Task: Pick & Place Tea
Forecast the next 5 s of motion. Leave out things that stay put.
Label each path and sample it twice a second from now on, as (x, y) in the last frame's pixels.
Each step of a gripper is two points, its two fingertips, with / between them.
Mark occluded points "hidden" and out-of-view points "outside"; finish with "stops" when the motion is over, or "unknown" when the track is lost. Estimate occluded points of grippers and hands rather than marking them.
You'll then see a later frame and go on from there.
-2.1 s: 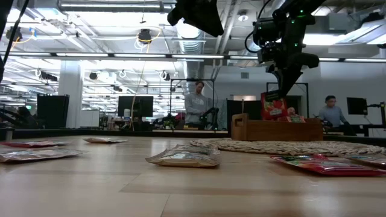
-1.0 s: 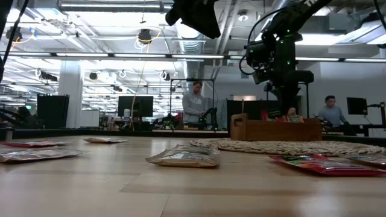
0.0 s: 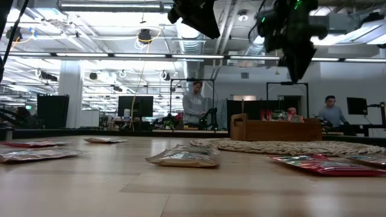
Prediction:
robot's left gripper: (216, 37)/(219, 36) (219, 34)/(222, 33) (235, 11)/(239, 9) (188, 11)/(192, 9) (125, 48)/(130, 48) (112, 102)/(117, 99) (78, 99)/(83, 96) (97, 85)/(101, 81) (79, 97)/(84, 94) (63, 103)/(79, 95) (36, 127)/(59, 123)
robot's right gripper: (299, 81)/(295, 84) (315, 38)/(312, 43) (330, 42)/(325, 48) (340, 17)/(331, 28) (340, 18)/(332, 28) (339, 20)/(331, 30) (341, 10)/(334, 19) (332, 12)/(326, 22) (335, 9)/(328, 19) stops

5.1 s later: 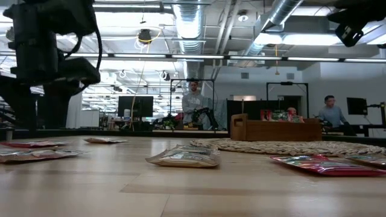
red tea packet: (35, 144) (35, 144) (35, 144) (33, 142) (40, 141) (91, 107) (168, 54) (221, 23) (238, 37) (229, 47) (227, 49)
robot's left gripper: (32, 132)/(55, 128) (33, 137)/(62, 132) (33, 137)/(66, 132) (21, 153)/(53, 153) (35, 149)/(50, 149) (76, 135)/(80, 134) (176, 46)/(179, 44) (226, 23)/(228, 21) (241, 39)/(244, 37) (231, 48)/(233, 47) (229, 49)/(232, 48)
robot's right gripper: (335, 9)/(328, 19) (335, 10)/(329, 20) (335, 10)/(329, 20) (335, 9)/(329, 20) (335, 10)/(329, 20) outside/(324, 4) outside outside/(268, 18) (253, 14)/(252, 35) (238, 26)/(239, 46) (233, 33)/(234, 49)

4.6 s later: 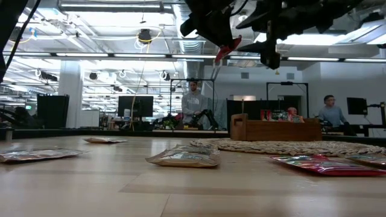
red tea packet: (227, 49) (227, 49) (228, 49) (241, 59) (279, 74) (290, 84) (282, 95) (277, 100) (280, 108) (281, 114) (282, 119)
robot's left gripper: (230, 49)/(232, 48) (230, 49)/(232, 48) (230, 49)/(233, 48) (232, 49)/(240, 43) (196, 67)/(206, 63) (183, 78)/(190, 78) (171, 93)/(178, 94) (168, 92)/(175, 93) stops
robot's right gripper: (237, 29)/(238, 49) (233, 35)/(234, 48) (234, 44)/(234, 44) (240, 58)/(240, 58) (276, 66)/(276, 66) (284, 72)/(284, 72) (280, 90)/(280, 90) (274, 90)/(274, 90) (275, 98)/(275, 98) (274, 104)/(274, 104) (276, 111)/(276, 111)

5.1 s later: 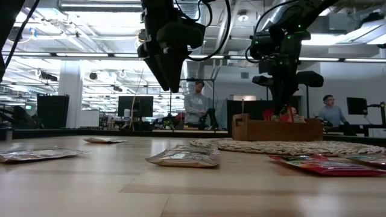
robot's left gripper: (167, 91)/(175, 93) (167, 91)/(175, 93) (167, 91)/(175, 93) (167, 91)/(175, 93) (163, 73)/(172, 70) (116, 68)/(124, 54) (100, 82)/(107, 69) (85, 91)/(91, 83) (82, 92)/(86, 86) stops
robot's right gripper: (276, 111)/(276, 111) (277, 111)/(276, 111) (280, 111)/(274, 110) (290, 92)/(284, 92) (316, 52)/(311, 55) (333, 27)/(325, 34) (303, 55)/(295, 61) (303, 47)/(304, 54) (295, 71)/(303, 79) (293, 84)/(320, 100) (269, 88)/(304, 104)

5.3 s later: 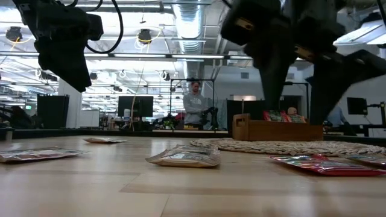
red tea packet: (328, 165) (328, 166) (328, 165) (323, 165) (319, 165) (317, 164) (315, 164) (314, 163) (317, 163) (321, 160) (323, 152)
robot's right gripper: (276, 109)/(316, 124) (282, 153)/(326, 162) (290, 163)/(327, 169) (290, 161)/(314, 165) (289, 159)/(313, 164) (268, 132)/(313, 141) (267, 140)/(315, 145) (279, 167)/(324, 167) (277, 167)/(322, 167) (285, 168)/(319, 166) (297, 160)/(312, 160)

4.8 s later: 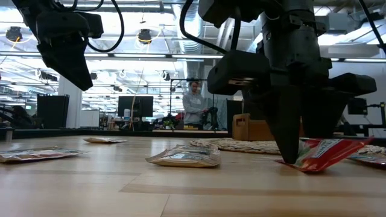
red tea packet: (323, 154) (324, 149) (293, 78) (289, 46) (293, 60) (274, 86) (265, 102) (270, 90) (281, 93) (280, 104) (278, 111)
robot's left gripper: (87, 90)/(91, 87) (87, 90)/(91, 87) (87, 90)/(91, 87) (91, 89)/(94, 83) (104, 81)/(111, 71) (108, 78)/(116, 67) (109, 78)/(117, 66) (109, 78)/(117, 66) (111, 76)/(120, 64) (113, 75)/(122, 62) (119, 70)/(128, 59)
robot's right gripper: (294, 167)/(316, 166) (303, 158)/(309, 157) (282, 80)/(282, 80) (278, 45)/(278, 45) (285, 56)/(285, 56) (266, 82)/(266, 82) (257, 99)/(257, 99) (261, 86)/(262, 86) (275, 92)/(275, 93) (269, 97)/(269, 97) (265, 109)/(265, 109)

